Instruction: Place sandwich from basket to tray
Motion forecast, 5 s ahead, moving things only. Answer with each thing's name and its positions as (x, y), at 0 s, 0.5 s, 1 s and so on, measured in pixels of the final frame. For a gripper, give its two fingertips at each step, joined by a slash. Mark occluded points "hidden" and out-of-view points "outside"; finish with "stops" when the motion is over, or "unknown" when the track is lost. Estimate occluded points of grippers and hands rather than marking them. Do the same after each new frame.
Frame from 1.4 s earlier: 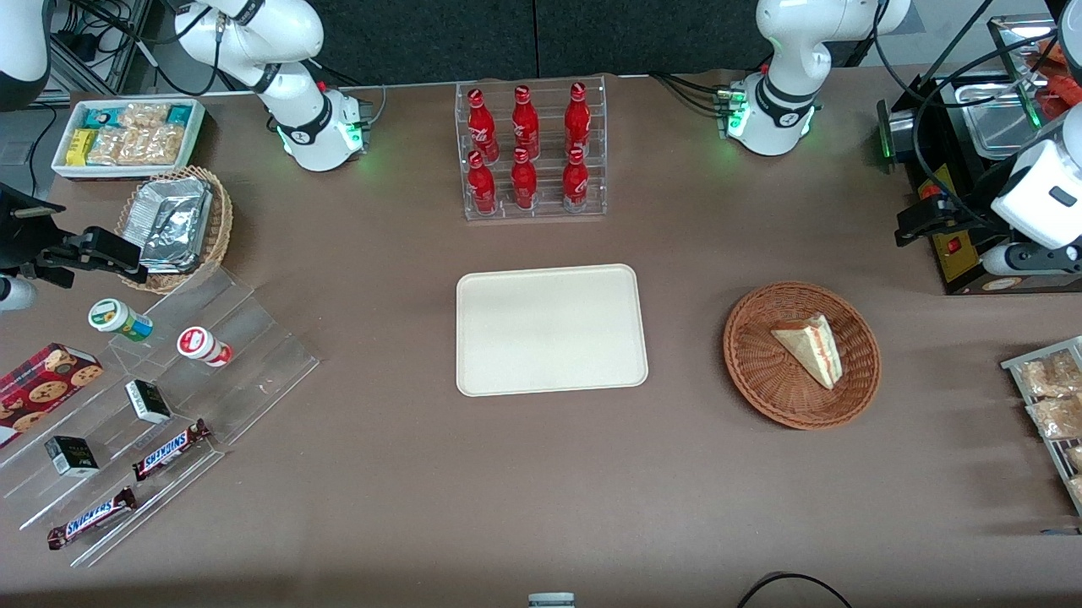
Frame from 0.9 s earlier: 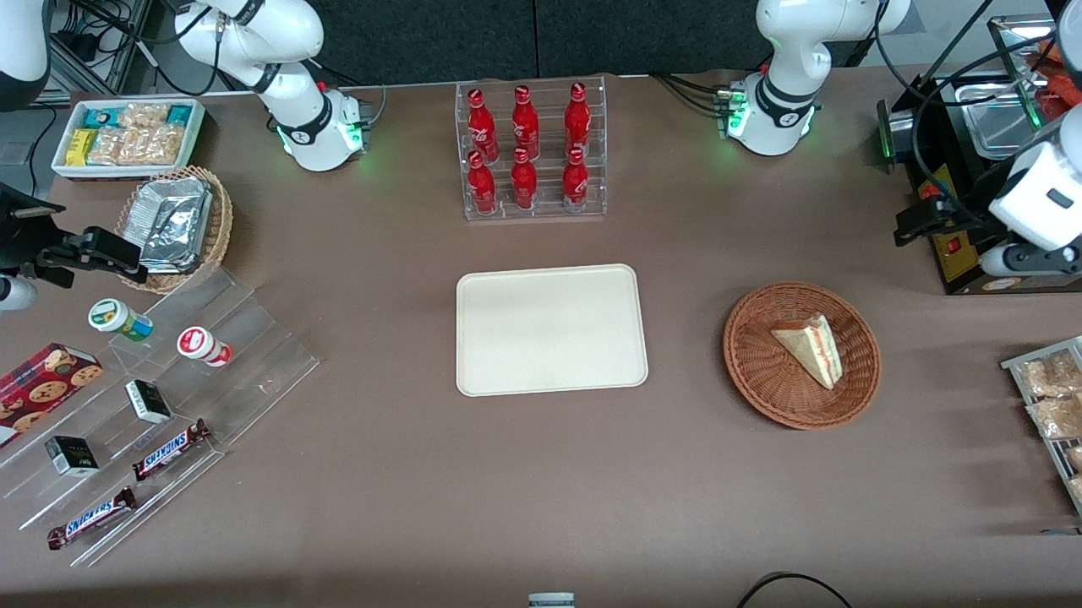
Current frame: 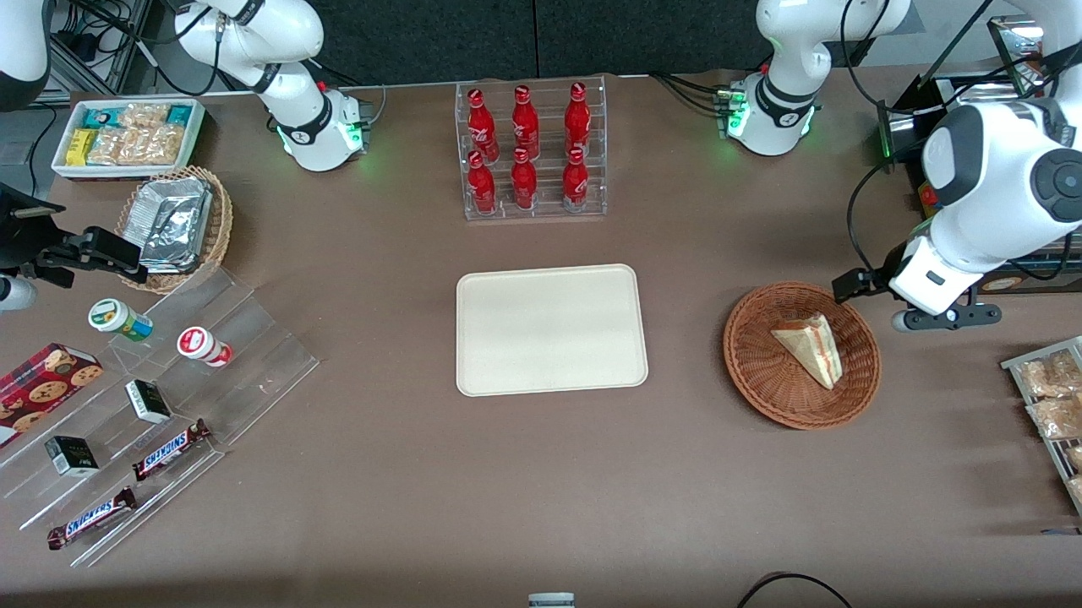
triangular sandwich: (811, 348) (811, 348) (811, 348) (811, 348) (811, 348) (810, 349) (801, 354) (752, 349) (674, 344) (626, 342) (587, 341)
gripper: (839, 299)/(892, 294) (829, 329)/(870, 309) (812, 339)/(846, 312) (803, 338)/(836, 312) (802, 341)/(827, 319) (804, 335)/(813, 327) (798, 338)/(803, 333) (758, 332)/(764, 328) (667, 315)/(674, 313) (609, 308)/(616, 307) (580, 317)/(587, 316)

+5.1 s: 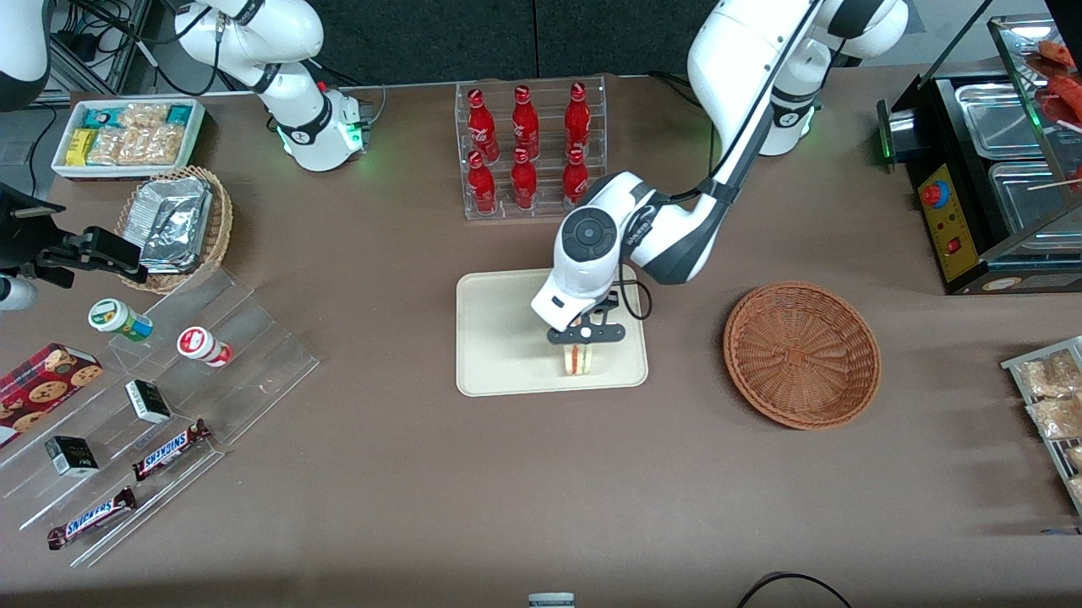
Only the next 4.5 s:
gripper: (575, 317)/(582, 316) (564, 313)/(571, 312) (558, 313)/(578, 312) (535, 320)/(582, 318) (566, 332)/(614, 334) (614, 354)/(665, 354) (676, 366)/(730, 365) (761, 375)/(815, 374) (812, 331)/(869, 329) (853, 238)/(917, 238)

